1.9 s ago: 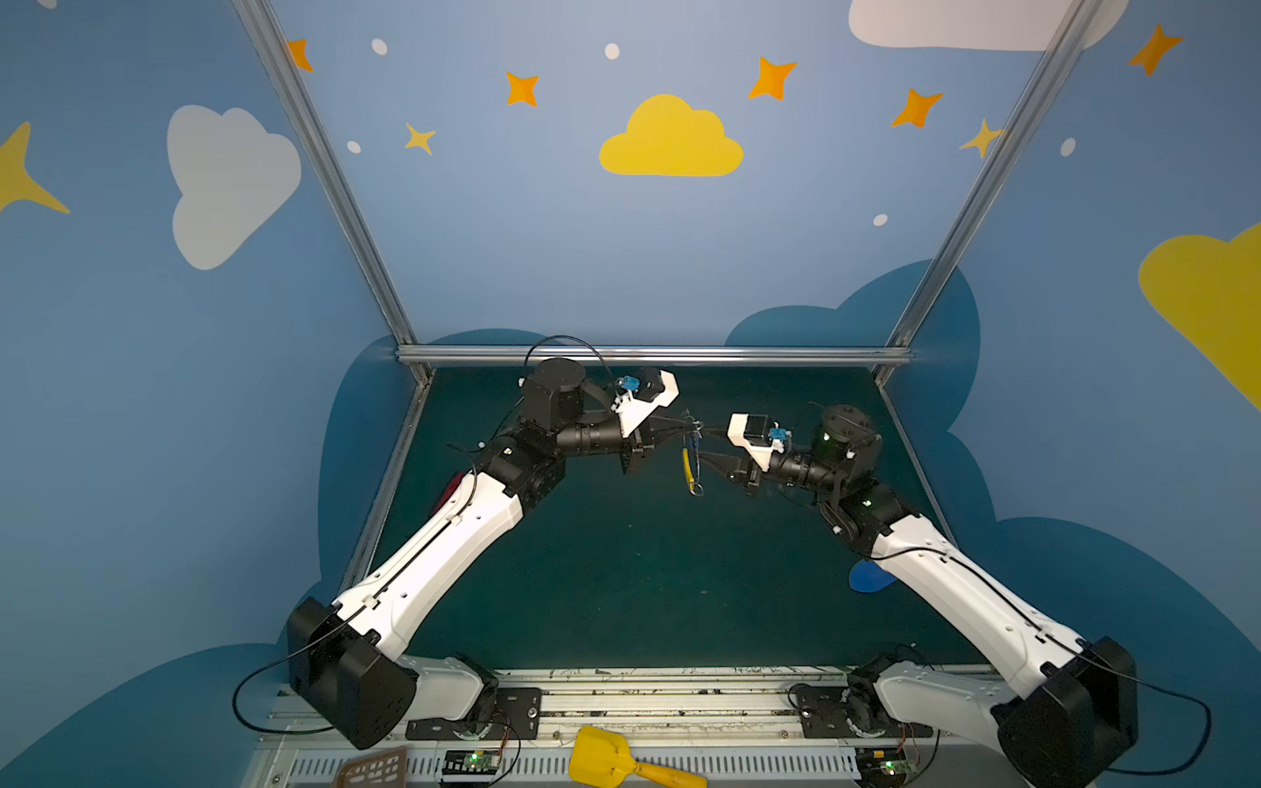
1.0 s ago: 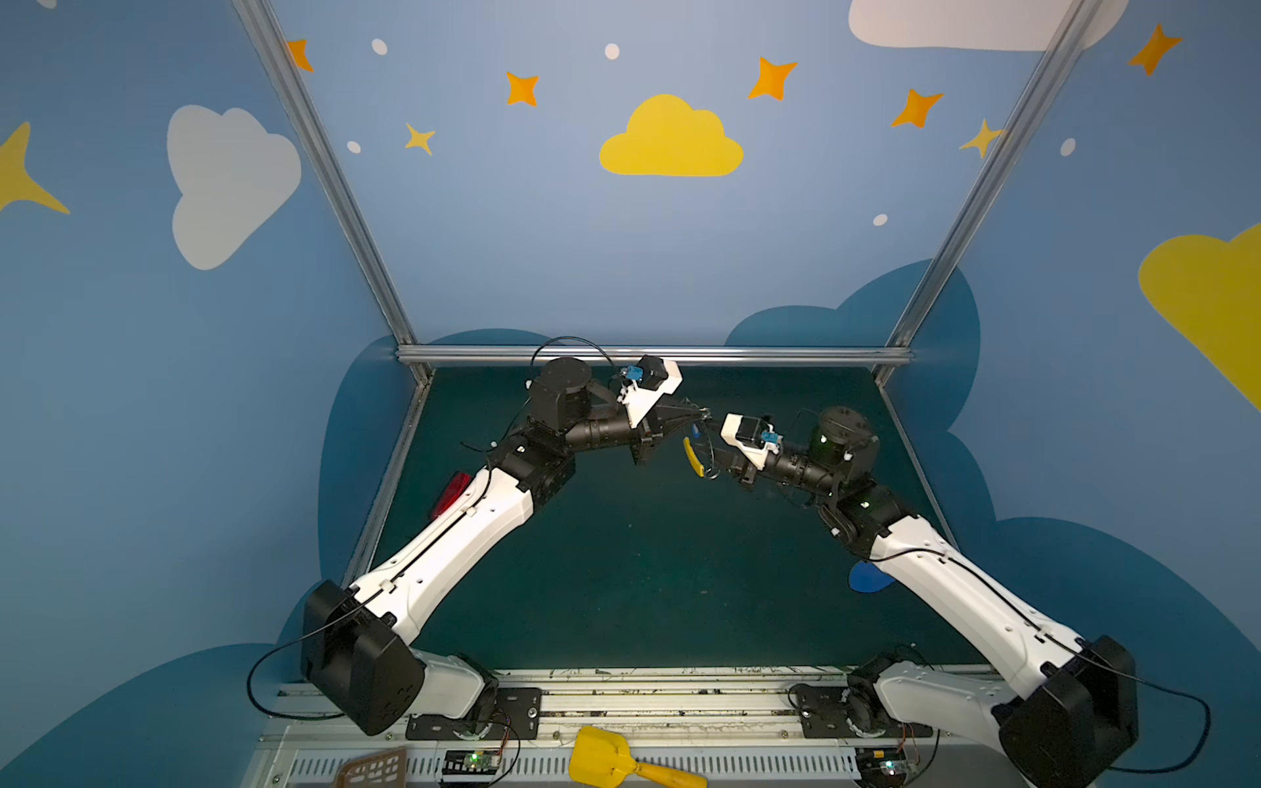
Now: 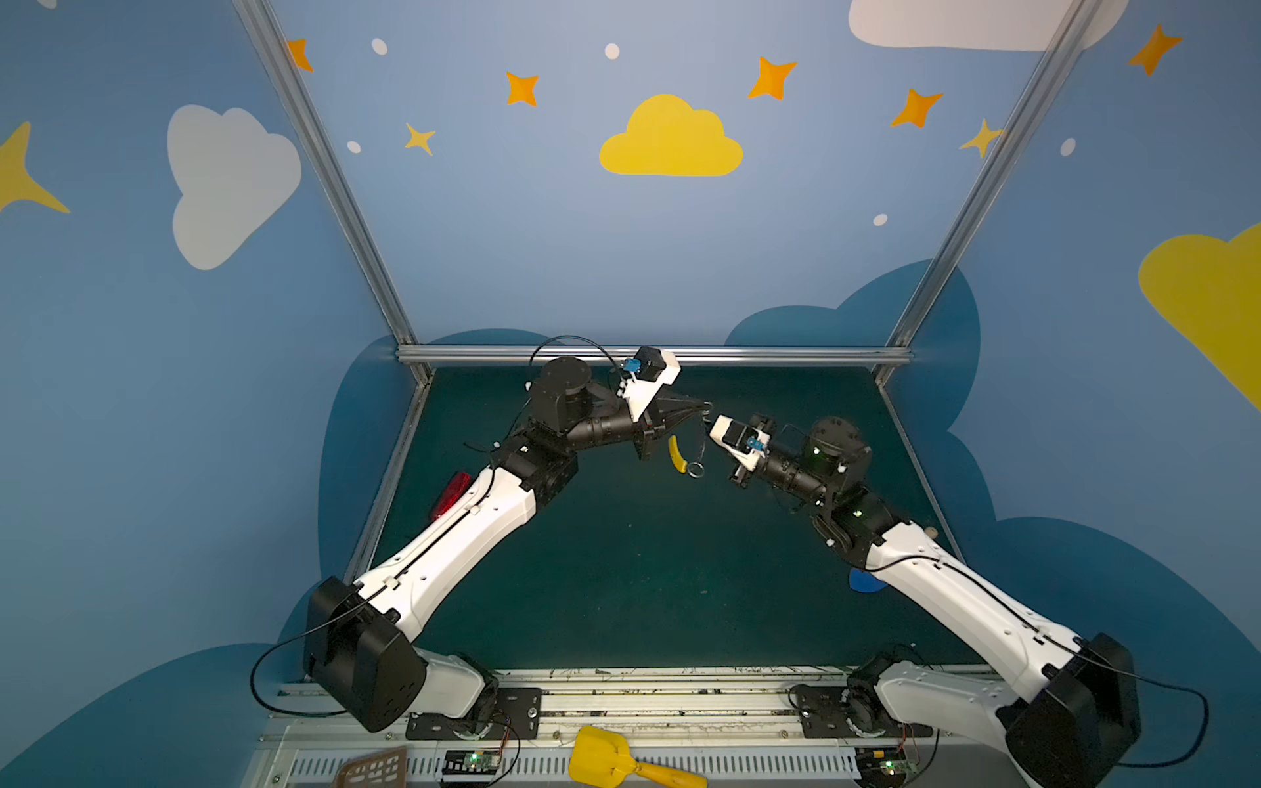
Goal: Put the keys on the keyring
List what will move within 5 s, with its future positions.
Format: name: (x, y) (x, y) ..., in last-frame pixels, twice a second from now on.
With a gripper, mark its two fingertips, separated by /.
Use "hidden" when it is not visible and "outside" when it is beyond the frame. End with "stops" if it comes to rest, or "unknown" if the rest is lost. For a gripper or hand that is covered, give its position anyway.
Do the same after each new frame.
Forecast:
large keyring with yellow grip: (688, 437) (687, 427) (690, 433) (693, 439) (692, 440) (692, 443) (692, 445) (693, 447) (695, 452) (698, 460) (698, 466)
blue-headed key: (707, 418) (702, 422) (703, 423) (705, 424) (700, 428) (701, 432) (700, 433) (701, 436) (703, 442) (704, 449) (705, 453)
left gripper: (707, 404)/(707, 410) (705, 399)/(705, 404) (704, 401)/(704, 407) (705, 404)/(705, 410) (703, 406)/(703, 412) (703, 410)/(703, 416) (703, 411)/(703, 417) (703, 414)/(703, 420) (704, 422)/(704, 427) (705, 431)/(705, 437) (705, 439)/(705, 445)
right gripper: (709, 422)/(707, 427) (704, 424)/(702, 429) (705, 424)/(703, 429) (711, 421)/(705, 431) (733, 410)/(726, 429) (713, 408)/(709, 423) (707, 413)/(706, 420) (704, 416)/(704, 422) (704, 422)/(704, 428) (705, 431)/(705, 436) (705, 437)/(705, 443)

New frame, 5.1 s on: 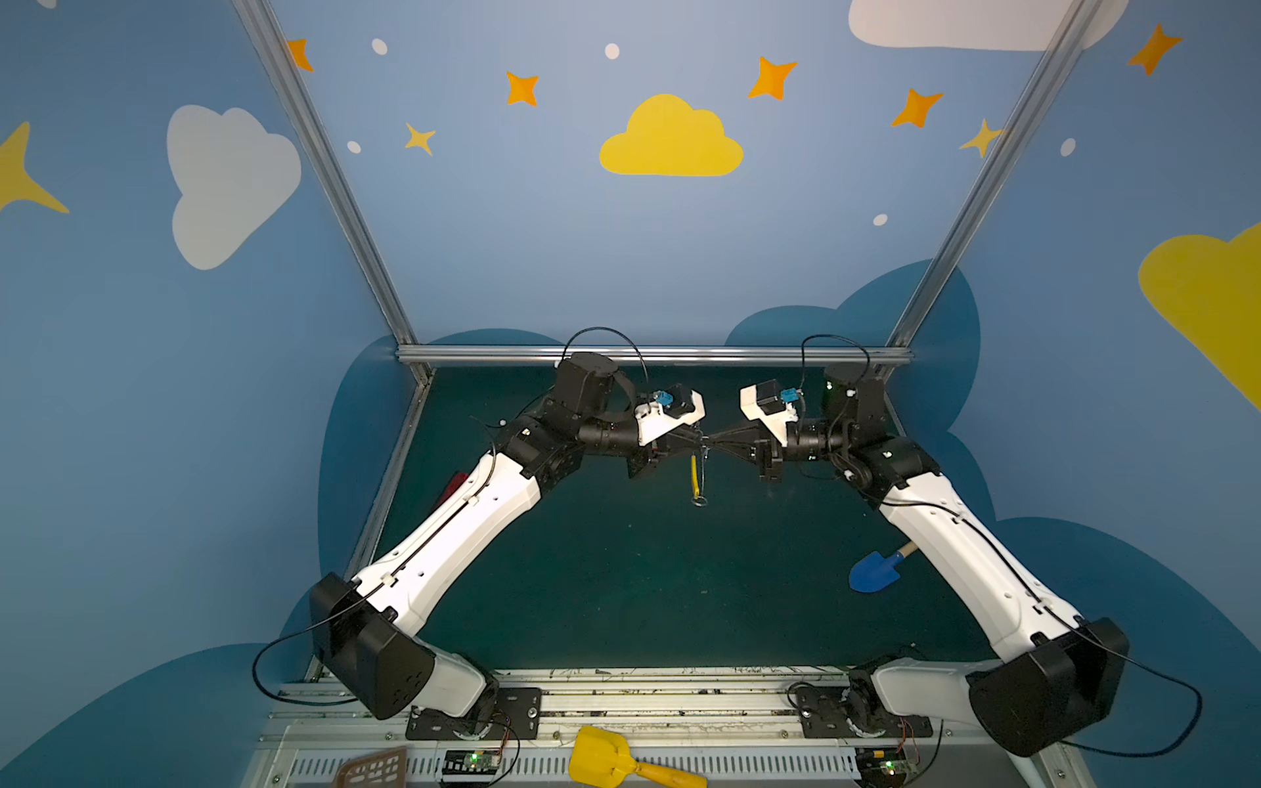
left gripper: (705, 439)/(705, 445) (703, 439)/(703, 445) (699, 441)/(699, 447) (700, 438)/(700, 444) (701, 435)/(701, 441) (705, 427)/(705, 433) (710, 416)/(710, 422) stops
right gripper: (705, 437)/(705, 443) (703, 435)/(703, 441) (717, 427)/(717, 451) (719, 431)/(719, 453) (720, 434)/(720, 456) (722, 429)/(721, 450) stops

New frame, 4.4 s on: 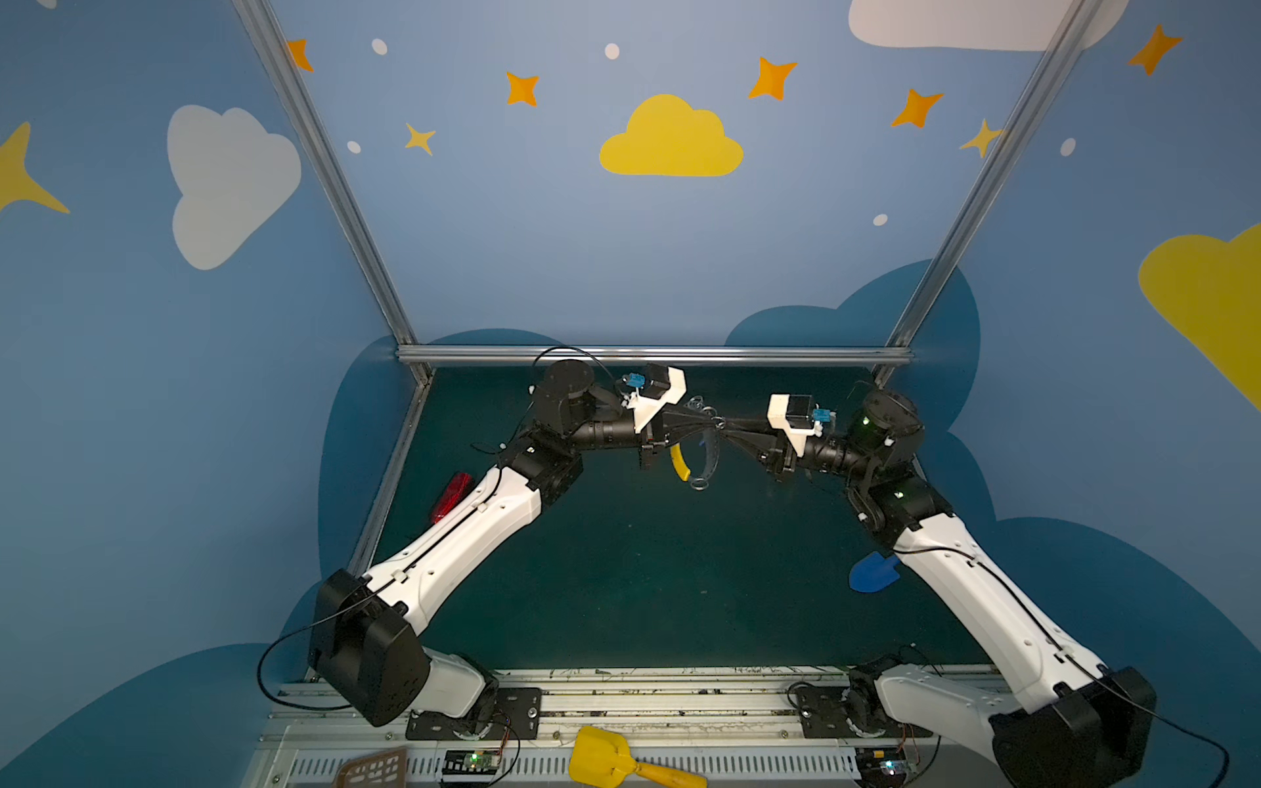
large keyring with yellow grip: (696, 445) (702, 448) (709, 450) (715, 453) (709, 462) (708, 471) (707, 479) (711, 475) (716, 471) stops
blue-headed key: (709, 435) (713, 438) (717, 441) (721, 443) (717, 458) (716, 467) (715, 477) (720, 472) (725, 464) stops
left gripper: (713, 418)/(713, 424) (715, 420)/(715, 426) (716, 423)/(716, 429) (717, 426)/(717, 431) (720, 439)/(720, 445) (722, 448)/(722, 454) (723, 457)/(723, 463) (725, 451)/(725, 457) (727, 445)/(727, 451) stops
right gripper: (715, 420)/(715, 429) (718, 422)/(718, 431) (720, 425)/(720, 432) (723, 427)/(723, 433) (722, 439)/(722, 445) (719, 448)/(719, 454) (717, 457)/(717, 463) (723, 451)/(722, 461) (729, 444)/(728, 458) stops

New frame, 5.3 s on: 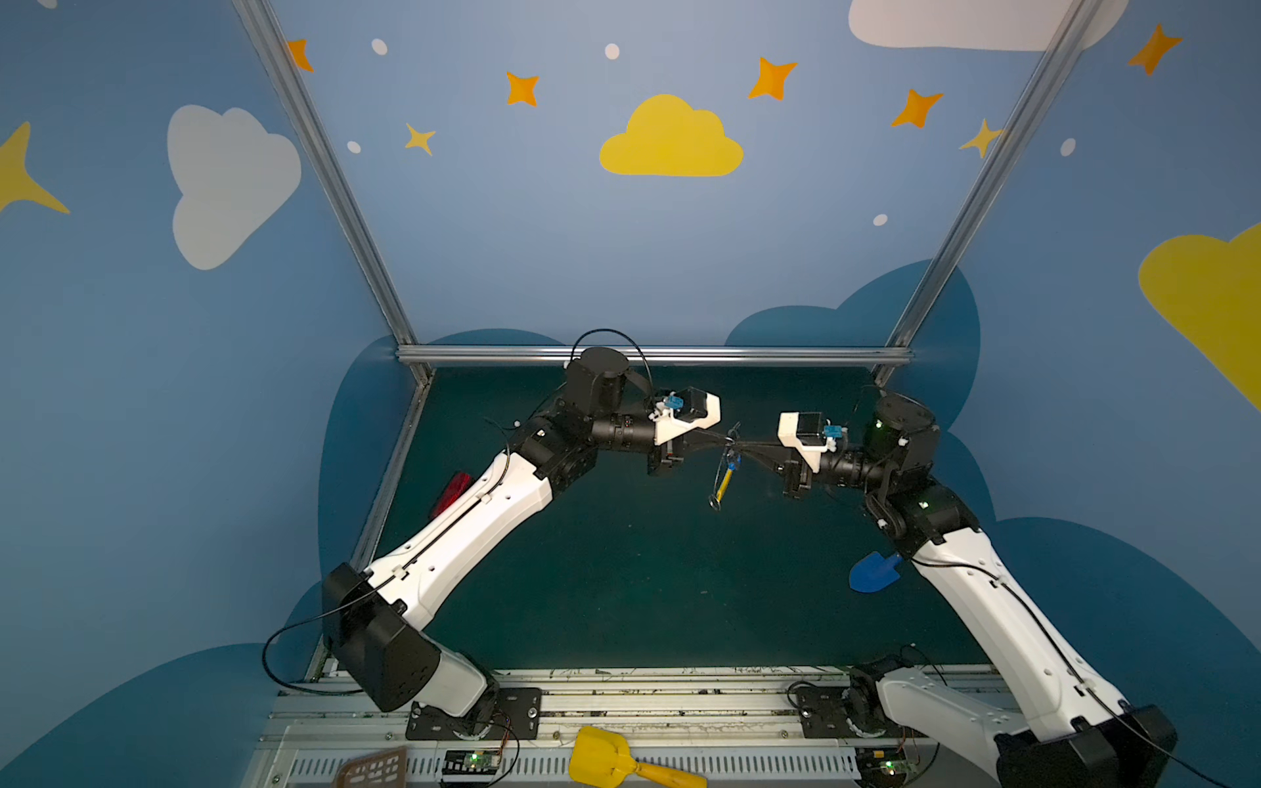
large keyring with yellow grip: (725, 467) (723, 473) (720, 480) (720, 488) (719, 496) (713, 503) (715, 504) (717, 501) (718, 497) (721, 491) (721, 482)
blue-headed key: (733, 461) (730, 469) (726, 477) (727, 485) (727, 493) (722, 501) (724, 501) (724, 497) (725, 490) (725, 483) (724, 475)
left gripper: (731, 439)/(731, 445) (733, 449)/(733, 455) (736, 459)/(736, 465) (737, 468)/(737, 474) (736, 476)/(736, 482) (734, 483)/(734, 489) (734, 485)/(734, 491) (734, 480)/(734, 486) (733, 473)/(733, 479) (731, 463)/(731, 469) (729, 454)/(729, 460)
right gripper: (735, 441)/(735, 449) (734, 450)/(734, 457) (733, 459)/(733, 466) (734, 467)/(734, 473) (734, 474)/(734, 480) (733, 481)/(733, 487) (733, 485)/(733, 491) (733, 480)/(733, 486) (734, 473)/(734, 481) (736, 462)/(736, 477) (739, 454)/(738, 474)

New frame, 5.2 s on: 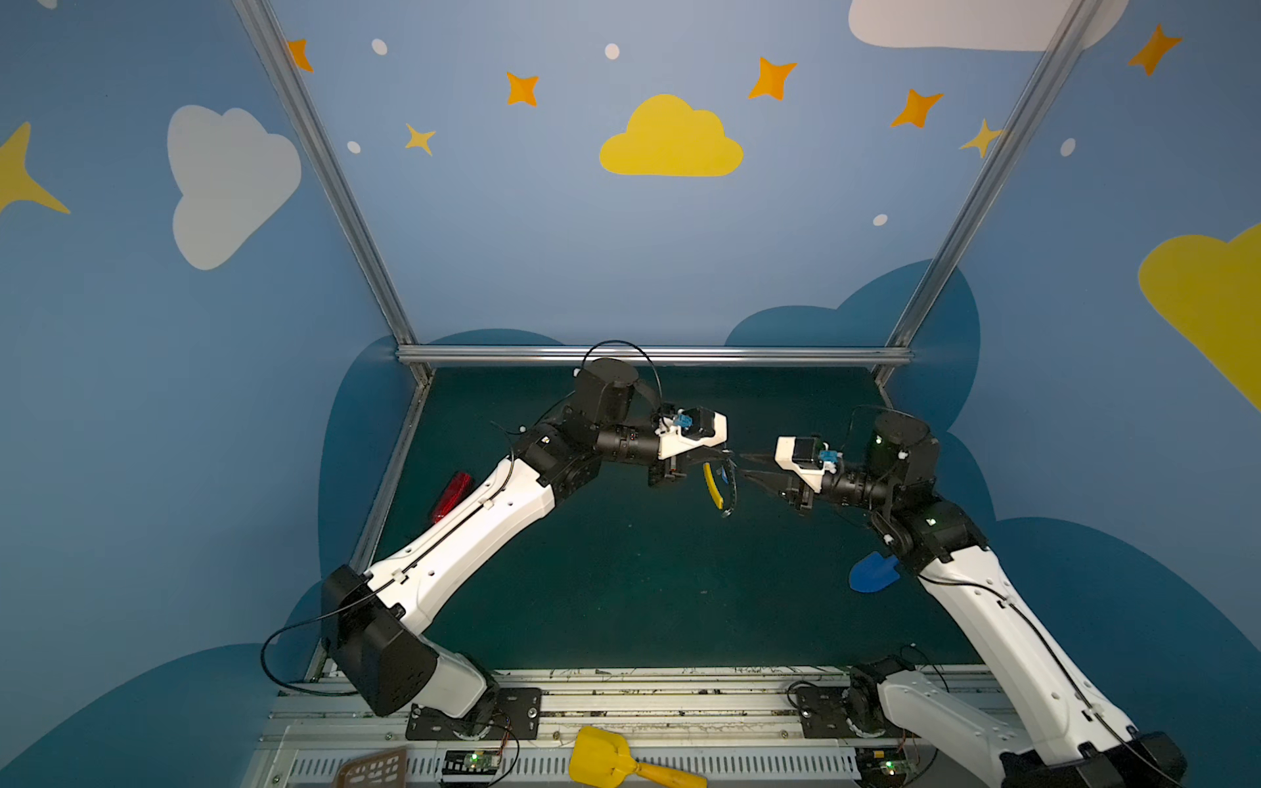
large keyring with yellow grip: (719, 479) (727, 481) (729, 483) (726, 481) (731, 484) (723, 488) (726, 481) (738, 481) (737, 483) (739, 483) (759, 481)
left gripper: (729, 451)/(729, 457) (733, 449)/(733, 455) (733, 451)/(733, 457) (736, 453)/(736, 459) (737, 456)/(737, 462) (737, 461)/(737, 467) (740, 457)/(740, 463) (743, 455)/(743, 461) (743, 454)/(743, 460) (745, 458)/(745, 464) (751, 467)/(751, 473)

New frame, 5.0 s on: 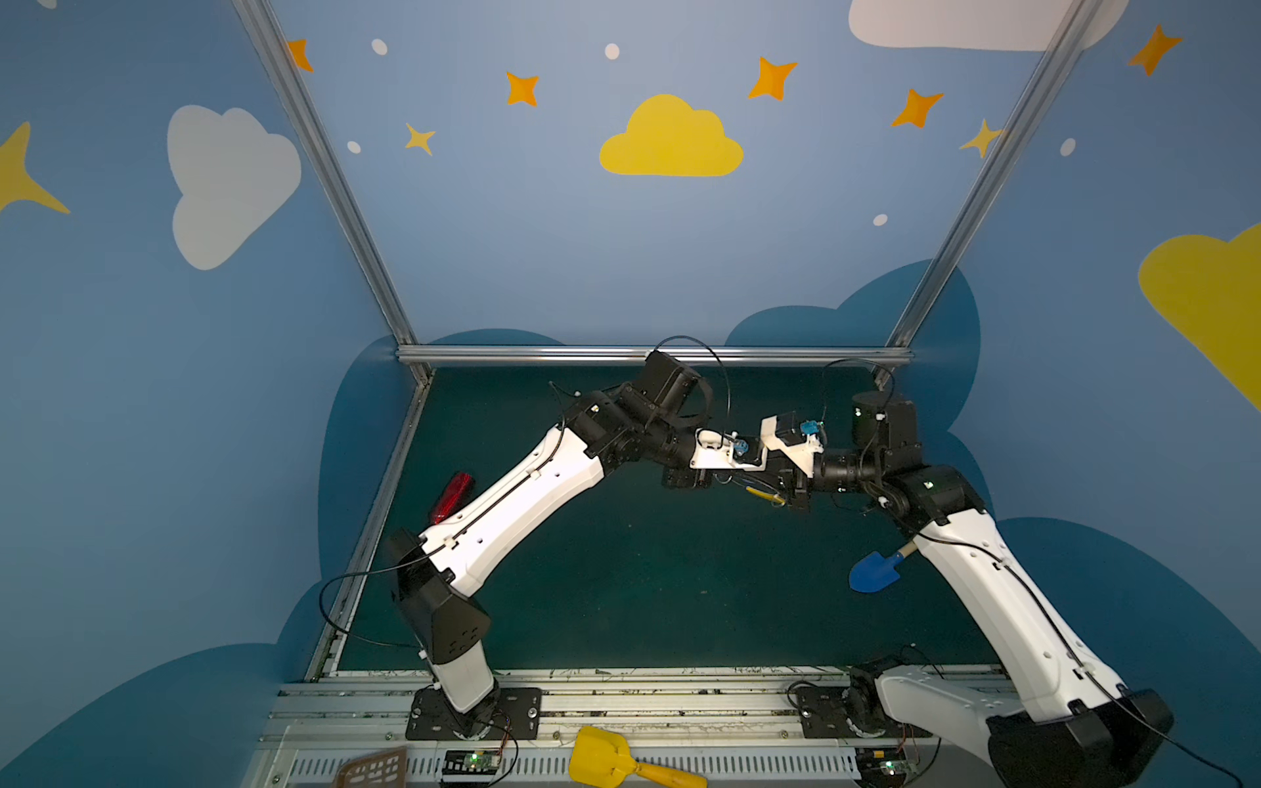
large keyring with yellow grip: (759, 481) (761, 481) (763, 483) (756, 485) (752, 487) (754, 490) (757, 492) (754, 492) (747, 492) (717, 492) (721, 489)
left gripper: (751, 467)/(751, 473) (751, 465)/(751, 471) (747, 467)/(747, 473) (744, 471)/(744, 476) (743, 473)/(743, 479) (744, 474)/(744, 480) (746, 478)/(746, 484) (745, 480)/(745, 486) (743, 480)/(742, 488) (733, 467)/(728, 483) (717, 452)/(708, 489)

